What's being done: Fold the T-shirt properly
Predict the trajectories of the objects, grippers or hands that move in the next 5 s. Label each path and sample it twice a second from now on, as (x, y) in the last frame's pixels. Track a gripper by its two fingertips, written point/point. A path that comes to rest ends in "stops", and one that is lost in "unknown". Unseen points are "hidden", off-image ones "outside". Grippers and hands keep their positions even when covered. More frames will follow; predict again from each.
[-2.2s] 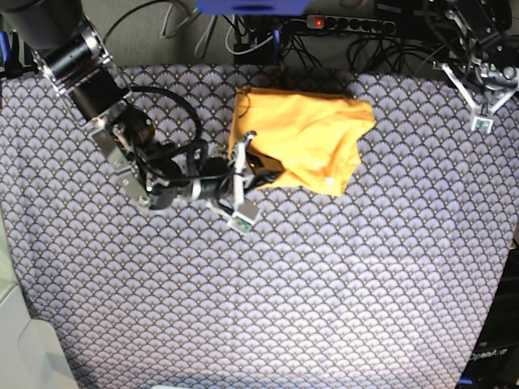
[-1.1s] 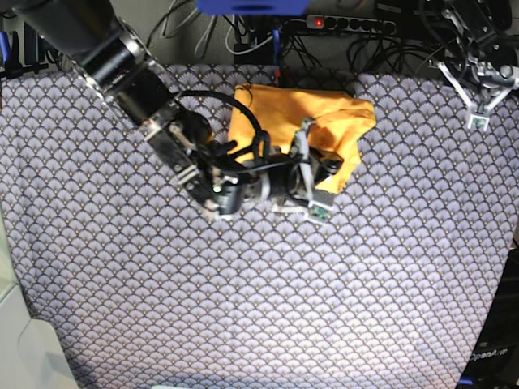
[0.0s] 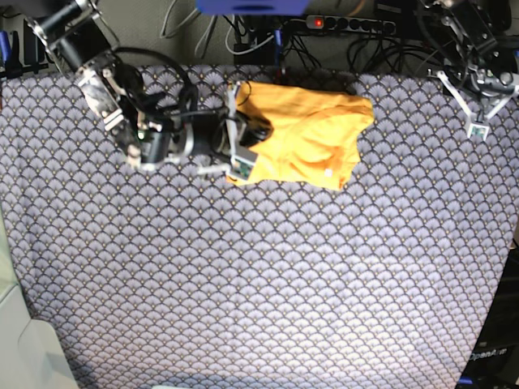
yellow folded T-shirt: (295, 135) (294, 134) (292, 134) (291, 134) (291, 134) (291, 135) (285, 146) (268, 161) (253, 173) (247, 177) (247, 177)
robot's left gripper: (473, 92)/(451, 88) (469, 89)/(447, 85) (425, 102)/(425, 102) (377, 112)/(376, 112) (358, 96)/(358, 95) (347, 89)/(347, 89) (350, 121)/(350, 121) (335, 165)/(335, 165) (276, 210)/(276, 210) (354, 193)/(354, 193) (427, 129)/(427, 129)
robot's right gripper: (270, 130)/(269, 132) (266, 113)/(265, 115) (228, 138)/(227, 140) (161, 153)/(160, 155) (152, 152)/(151, 154) (152, 151)/(151, 153) (153, 149)/(151, 151) (153, 142)/(152, 144) (159, 127)/(158, 129) (152, 138)/(150, 139) (216, 163)/(215, 165)

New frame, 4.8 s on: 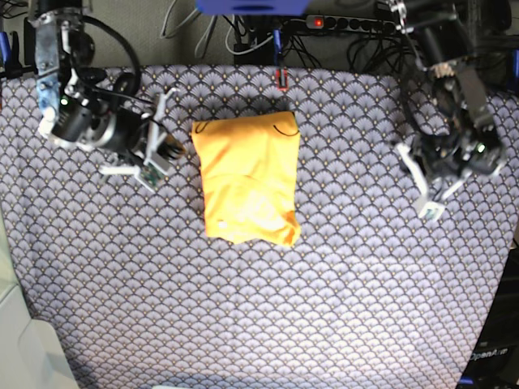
yellow folded T-shirt: (247, 177) (247, 177) (247, 177) (247, 177) (247, 179) (247, 179) (247, 179) (247, 178) (246, 174) (246, 166) (247, 167)
robot's left gripper: (401, 166)/(401, 166) (451, 100)/(451, 100) (455, 102)/(455, 102) (454, 91)/(454, 91) (454, 77)/(454, 77) (453, 78)/(453, 78) (452, 81)/(452, 81) (453, 80)/(453, 80) (453, 80)/(453, 80) (454, 80)/(454, 80) (478, 75)/(477, 75)
robot's right gripper: (182, 151)/(180, 153) (241, 155)/(240, 157) (238, 153)/(236, 155) (280, 214)/(278, 216) (269, 212)/(267, 214) (268, 218)/(266, 220) (260, 163)/(259, 165) (257, 153)/(256, 155) (254, 143)/(253, 144) (252, 130)/(250, 132) (195, 94)/(194, 96)

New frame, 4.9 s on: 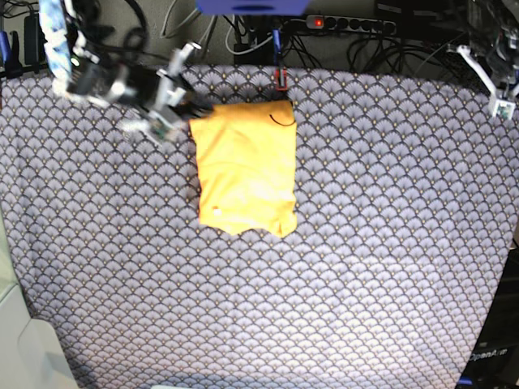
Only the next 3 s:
robot's left gripper: (477, 73)/(477, 73) (418, 55)/(418, 55) (335, 2)/(335, 2) outside (319, 6)/(319, 6) (338, 15)/(338, 15) (363, 20)/(363, 20)
robot's right gripper: (212, 111)/(211, 113) (130, 48)/(129, 49) outside outside outside (158, 9)/(157, 9) outside

